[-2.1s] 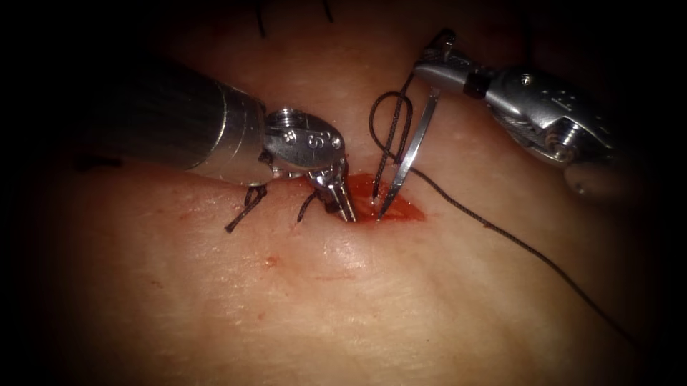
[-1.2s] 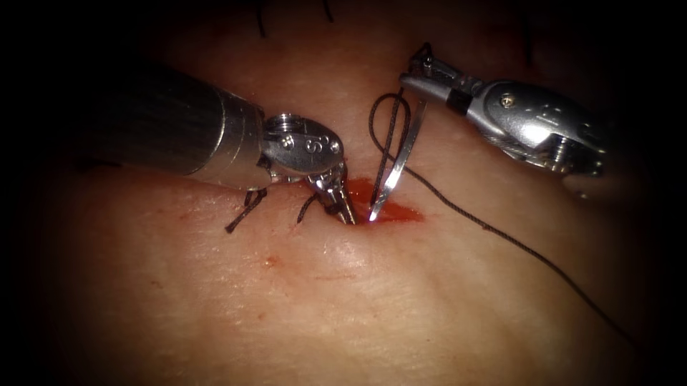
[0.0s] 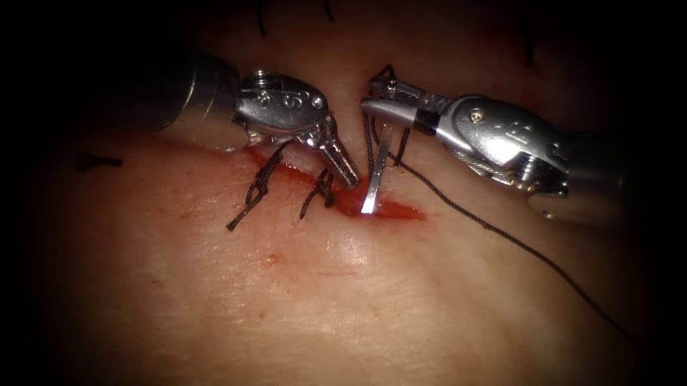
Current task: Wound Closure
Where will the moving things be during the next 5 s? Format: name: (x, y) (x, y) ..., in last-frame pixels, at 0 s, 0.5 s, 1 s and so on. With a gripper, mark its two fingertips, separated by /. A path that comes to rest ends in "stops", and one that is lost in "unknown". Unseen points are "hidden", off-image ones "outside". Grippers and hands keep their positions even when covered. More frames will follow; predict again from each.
curved suture needle: (380, 161) (380, 162) (379, 163) (379, 165) (380, 169) (377, 168) (376, 167) (375, 166) (375, 165) (375, 165) (361, 170)
left gripper: (359, 180)/(351, 187) (347, 240)/(340, 248) (335, 299)/(329, 309) (333, 334)/(326, 345) (343, 332)/(337, 343) (349, 328)/(343, 338) (353, 324)/(346, 334) stops
right gripper: (370, 89)/(362, 104) (369, 91)/(361, 106) (368, 94)/(361, 108) (368, 96)/(361, 110) (369, 98)/(363, 113) (366, 96)/(360, 111) (363, 95)/(358, 110) (363, 91)/(357, 108) (363, 88)/(357, 104) (362, 90)/(356, 106) (339, 102)/(335, 116)

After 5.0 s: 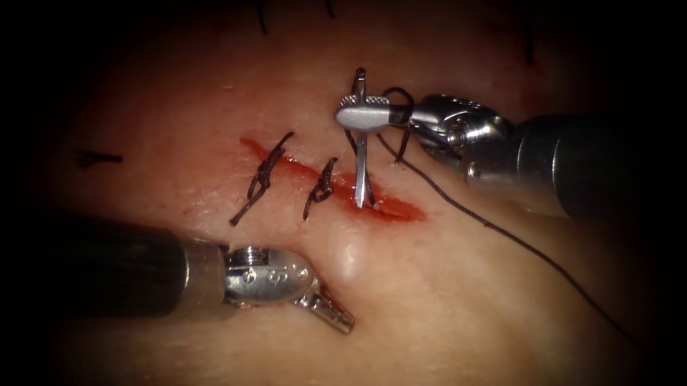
curved suture needle: (361, 170) (370, 172) (367, 188) (344, 225) (341, 234) (348, 220) (351, 210) (360, 220) (349, 268) (334, 307) hidden
black suture thread: (440, 192) (439, 190) (437, 188) (433, 188) (435, 187) (437, 185) (438, 183) (442, 191) (443, 200) (433, 201) (409, 194)
left gripper: (353, 322)/(347, 332) (355, 322)/(348, 333) (356, 321)/(349, 332) (356, 318)/(350, 328) (345, 307)/(338, 318) (333, 282)/(326, 315) (355, 268)/(351, 312) (359, 297)/(353, 328) (330, 334)/(317, 360) (305, 263)/(293, 285) (298, 44)/(294, 50)
right gripper: (339, 102)/(335, 116) (349, 114)/(345, 123) (345, 129)/(342, 136) (321, 150)/(319, 156) (329, 148)/(334, 164) (374, 159)/(383, 185) (406, 182)/(414, 212) (421, 193)/(431, 225) (426, 204)/(436, 241) (414, 215)/(416, 260) (387, 218)/(371, 276)

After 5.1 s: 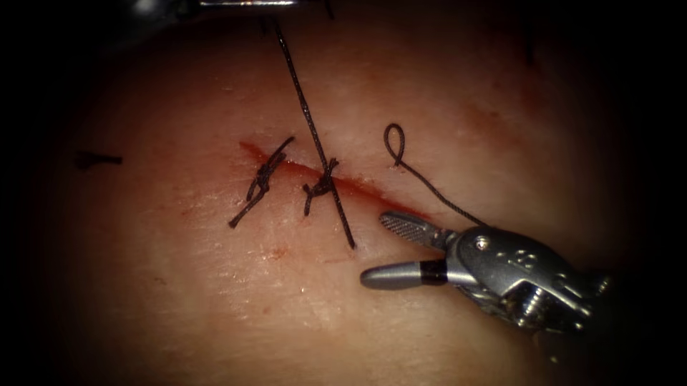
curved suture needle: hidden (303, 24) (308, 87) (312, 151) (267, 100) (198, 50) (206, 55) (236, 66) hidden hidden hidden
black suture thread: (405, 193) (409, 196) (394, 217) (379, 238) (370, 225) (352, 205) (352, 205) (376, 214) (365, 227) (354, 239) (350, 244)
left gripper: (296, 0)/(294, 3) (297, 13)/(297, 44) (311, 94)/(309, 128) (325, 175)/(321, 211) (272, 84)/(271, 118) (205, 30)/(205, 62) (216, 34)/(215, 66) (250, 47)/(250, 79) outside outside outside
right gripper: (381, 219)/(362, 279) (356, 207)/(327, 262) outside outside (363, 342)/(356, 367) (382, 252)/(367, 318) (334, 236)/(322, 300) (398, 337)/(395, 350) (425, 331)/(418, 365) (452, 326)/(442, 380) (436, 286)/(423, 357)

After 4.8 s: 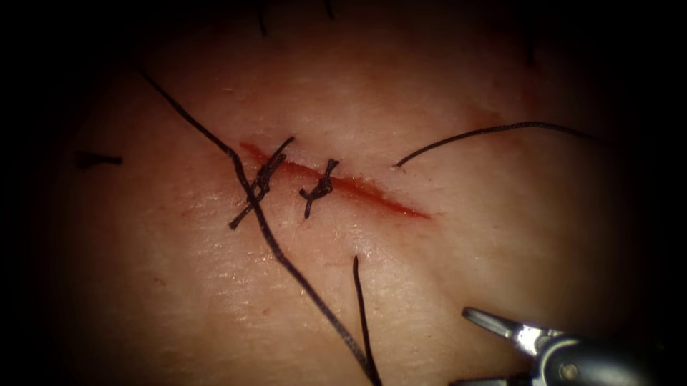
curved suture needle: hidden hidden hidden hidden hidden (145, 136) (157, 136) (169, 135) (190, 139) (199, 140) (199, 141)
black suture thread: (350, 244) (350, 244) (352, 244) (357, 254) (362, 263) (367, 272) (366, 272) stops
left gripper: outside outside outside outside outside (121, 138)/(119, 172) (135, 138)/(133, 172) (149, 138)/(147, 173) (178, 143)/(176, 177) (189, 145)/(188, 179) (190, 145)/(189, 179)
right gripper: (464, 311)/(450, 385) (395, 249)/(383, 316) (354, 235)/(342, 298) outside outside outside outside (541, 218)/(536, 288) (431, 219)/(425, 286) (353, 234)/(349, 288) (339, 269)/(338, 280)

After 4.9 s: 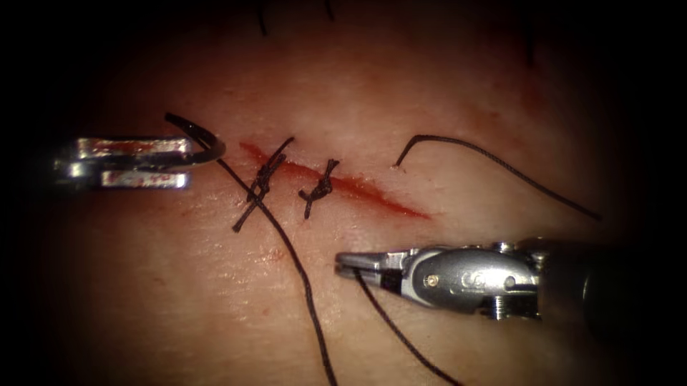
curved suture needle: (199, 140) (201, 141) (204, 146) (128, 163) hidden hidden hidden hidden hidden hidden hidden
black suture thread: (362, 274) (355, 273) (342, 276) (321, 285) (297, 296) (288, 300) (281, 307) stops
left gripper: (189, 145)/(188, 179) (192, 146)/(191, 180) (194, 150)/(192, 185) (114, 167)/(112, 201) outside outside outside outside (397, 192)/(393, 293) (393, 294)/(391, 327) (385, 346)/(383, 351)
right gripper: (336, 258)/(335, 269) (352, 310)/(351, 322) (361, 316)/(357, 369) (419, 308)/(409, 376) (450, 305)/(439, 374) (462, 301)/(450, 370) (467, 294)/(455, 363) (476, 280)/(464, 348) (484, 272)/(471, 339) (489, 273)/(477, 340) (490, 274)/(477, 341)

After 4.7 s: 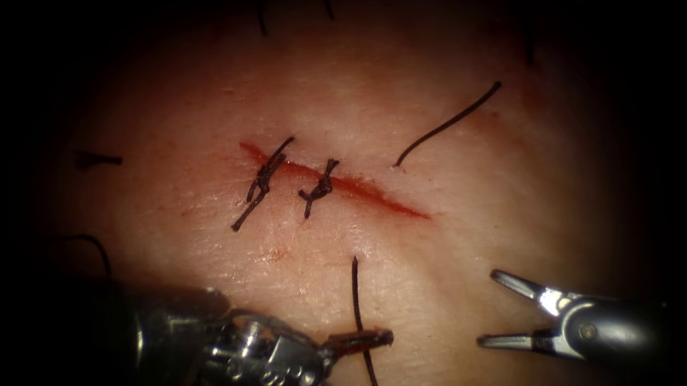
black suture thread: (281, 307) (281, 307) (281, 307) (280, 307) (275, 307) (273, 307) (273, 307) (276, 304) (284, 296) (289, 289) (286, 289)
left gripper: (392, 335)/(390, 341) (380, 353)/(378, 357) (369, 371)/(366, 373) (365, 380)/(362, 383) (363, 340)/(361, 355) (339, 307)/(338, 324) (348, 306)/(346, 322) (348, 310)/(345, 337) (338, 310)/(329, 364) (334, 307)/(322, 382) (358, 294)/(351, 363)
right gripper: (492, 273)/(479, 341) (490, 274)/(476, 342) (488, 275)/(474, 342) (478, 272)/(464, 340) (420, 254)/(406, 325) (350, 241)/(341, 313) (302, 232)/(299, 304) (281, 224)/(281, 285) (291, 222)/(291, 255) (297, 220)/(296, 232) (285, 223)/(285, 234)

